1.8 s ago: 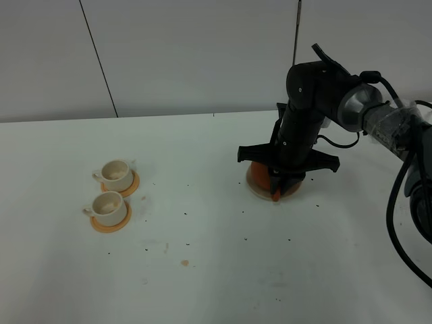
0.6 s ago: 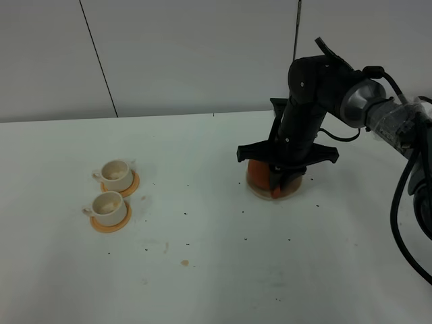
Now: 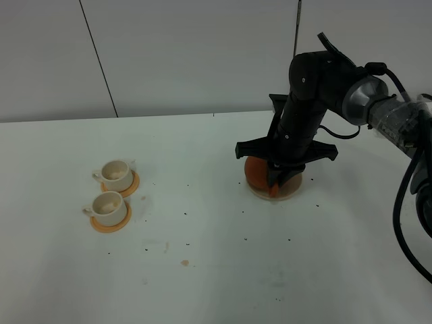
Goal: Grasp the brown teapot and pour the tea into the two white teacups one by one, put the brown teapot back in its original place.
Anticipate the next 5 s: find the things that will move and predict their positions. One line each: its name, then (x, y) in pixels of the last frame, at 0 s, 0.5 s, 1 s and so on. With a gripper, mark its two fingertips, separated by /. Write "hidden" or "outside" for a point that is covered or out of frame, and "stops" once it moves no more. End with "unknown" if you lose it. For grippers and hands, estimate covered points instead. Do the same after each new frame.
brown teapot: (266, 169) (266, 169) (264, 162) (244, 161) (225, 160) (214, 160) (212, 163) (212, 163) (205, 165) (187, 157) (173, 151)
black robot gripper: (270, 186)/(279, 186) (270, 186)/(279, 186) (271, 178)/(280, 177) (258, 175)/(266, 174) (246, 172)/(252, 170) (239, 171)/(245, 168) (238, 173)/(243, 167) (238, 173)/(243, 168) (232, 175)/(236, 169) (214, 168)/(218, 162) (198, 163)/(203, 158)

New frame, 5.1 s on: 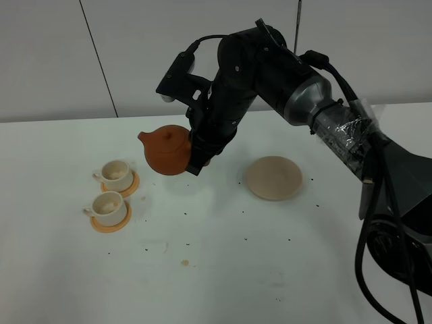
brown teapot: (171, 150) (163, 157) (157, 151) (155, 156) (155, 161) (154, 162) (151, 158) (153, 146) (154, 141) (152, 149) (154, 146)
black robot gripper: (195, 163)/(200, 158) (185, 169)/(191, 165) (178, 165)/(184, 161) (175, 170)/(181, 166) (174, 175)/(180, 171) (174, 177)/(180, 173) (173, 170)/(179, 165) (178, 157)/(181, 151) (180, 150)/(183, 144) (178, 155)/(180, 149) (179, 150)/(181, 144)

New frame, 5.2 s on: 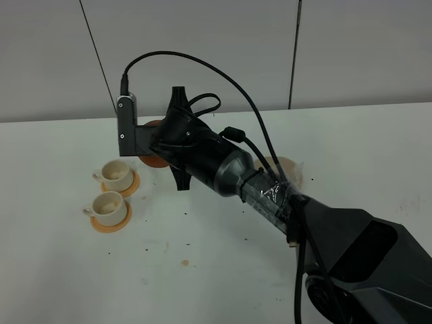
brown teapot: (155, 144) (147, 146) (143, 146) (142, 145) (143, 142) (143, 141) (143, 141) (142, 142) (140, 144) (142, 150) (142, 149)
black robot gripper: (180, 146)/(182, 140) (173, 146)/(175, 140) (169, 144)/(171, 138) (168, 141)/(169, 135) (168, 137)/(169, 131) (168, 136)/(170, 130) (168, 135)/(170, 129) (167, 136)/(168, 130) (165, 138)/(167, 132) (167, 144)/(168, 138) (167, 143)/(168, 137)

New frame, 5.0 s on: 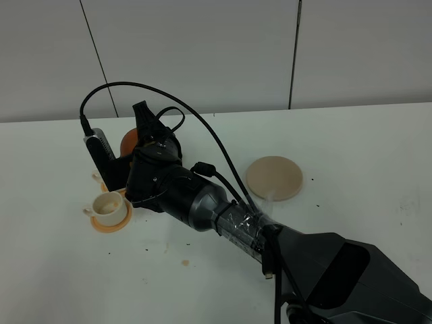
brown teapot: (142, 149) (139, 145) (140, 152) (140, 155) (148, 170) (153, 171) (154, 172) (149, 168) (145, 171) (147, 184) (135, 210)
black robot gripper: (167, 143)/(168, 137) (164, 141)/(165, 135) (165, 150)/(167, 144) (167, 158)/(169, 152) (174, 178)/(177, 172) (179, 182)/(183, 176) (180, 184)/(185, 179) (174, 181)/(179, 175) (169, 184)/(175, 179) (169, 195)/(175, 191) (159, 222)/(165, 217)

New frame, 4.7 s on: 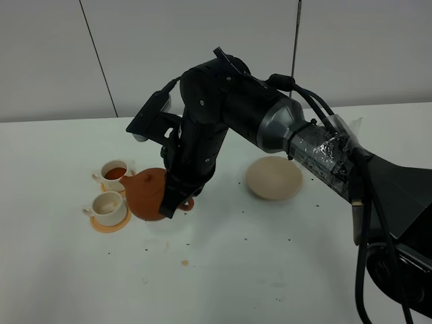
brown teapot: (153, 194) (125, 219) (131, 215) (132, 214) (132, 215) (142, 209) (138, 208) (136, 199) (134, 189) (132, 180) (133, 183)
black robot gripper: (175, 206)/(182, 201) (150, 231)/(156, 226) (154, 228)/(160, 223) (154, 228)/(160, 224) (153, 229)/(159, 224) (164, 221)/(170, 216) (164, 215)/(169, 210) (162, 204)/(167, 198) (160, 192)/(164, 186) (159, 181)/(162, 175) (159, 180)/(161, 173)

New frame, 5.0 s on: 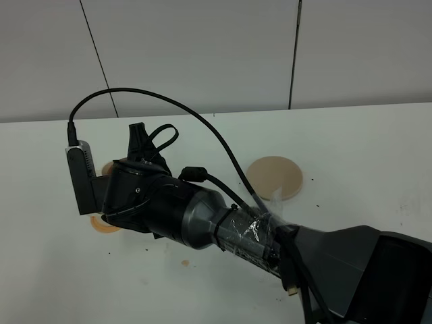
brown teapot: (133, 183) (134, 177) (136, 174) (139, 178) (134, 180) (132, 177) (132, 175) (132, 173) stops
black robot gripper: (159, 180)/(161, 173) (159, 171)/(161, 165) (160, 167)/(162, 161) (163, 171)/(164, 165) (159, 172)/(161, 166) (156, 167)/(156, 161) (154, 164)/(155, 158) (154, 161)/(155, 155) (155, 158)/(155, 152) stops

